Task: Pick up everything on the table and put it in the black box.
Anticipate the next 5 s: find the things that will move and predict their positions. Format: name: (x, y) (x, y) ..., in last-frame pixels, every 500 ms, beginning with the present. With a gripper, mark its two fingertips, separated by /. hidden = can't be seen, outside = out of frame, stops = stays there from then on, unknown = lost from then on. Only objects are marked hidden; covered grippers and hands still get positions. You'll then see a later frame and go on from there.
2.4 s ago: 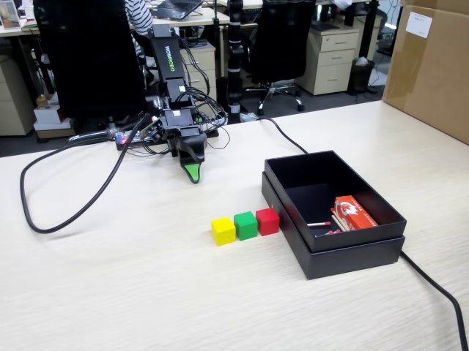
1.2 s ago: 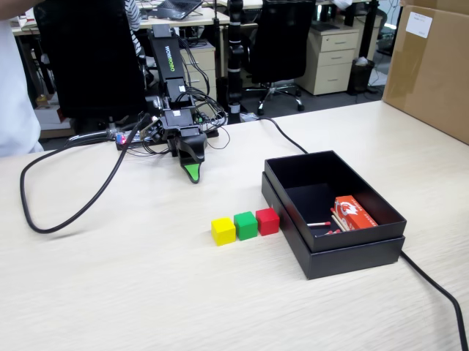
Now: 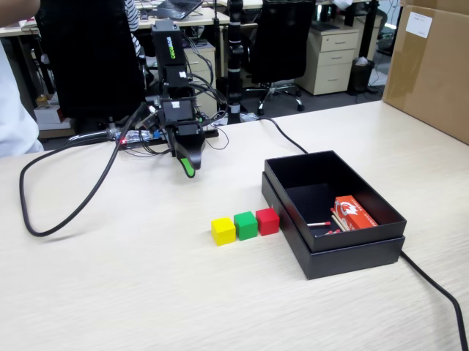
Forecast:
yellow cube: (224, 231) (224, 231) (224, 231) (224, 231) (224, 231) (224, 231) (223, 230) (210, 178) (314, 151) (320, 184) (322, 189)
black robot gripper: (191, 177)/(197, 168) (190, 171)/(196, 171) (189, 166)/(198, 166) (200, 186)/(211, 191) (212, 206)/(226, 218) (217, 224)/(228, 237) (219, 229)/(221, 242) (207, 181)/(208, 192) (305, 159)/(327, 159) (311, 188)/(331, 192) (274, 188)/(291, 194)

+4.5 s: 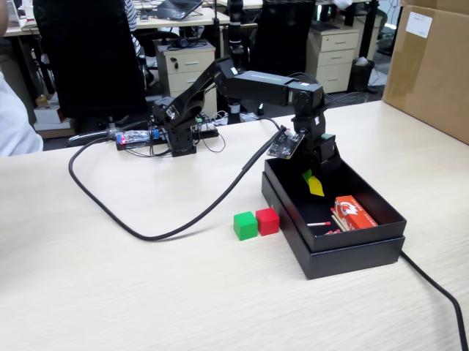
yellow cube: (320, 184) (322, 189) (324, 194) stops
green cube: (245, 226) (245, 226) (245, 226) (245, 226) (245, 226) (273, 210) (301, 194) (318, 189) (321, 201) (323, 208) (323, 208)
red cube: (267, 222) (267, 222) (267, 222) (267, 222) (267, 222) (267, 222) (267, 222) (267, 222) (267, 222) (267, 218) (264, 211)
black robot gripper: (311, 188)/(331, 192) (274, 188)/(291, 194) (237, 187)/(251, 197) (239, 218)/(251, 231) (243, 230)/(250, 243) (268, 213)/(280, 225) (292, 196)/(310, 207) (297, 185)/(318, 192) (272, 180)/(293, 181) (257, 181)/(276, 179) (255, 189)/(271, 192)

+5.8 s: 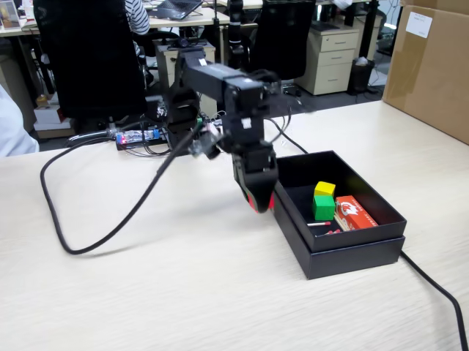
red cube: (261, 198) (278, 198) (294, 197) (304, 197) stops
black robot gripper: (254, 202)/(262, 212) (269, 200)/(286, 209) (285, 197)/(310, 205) (273, 171)/(299, 168) (222, 109)/(235, 79) (183, 154)/(185, 131) (189, 173)/(195, 156) (192, 183)/(198, 162) stops

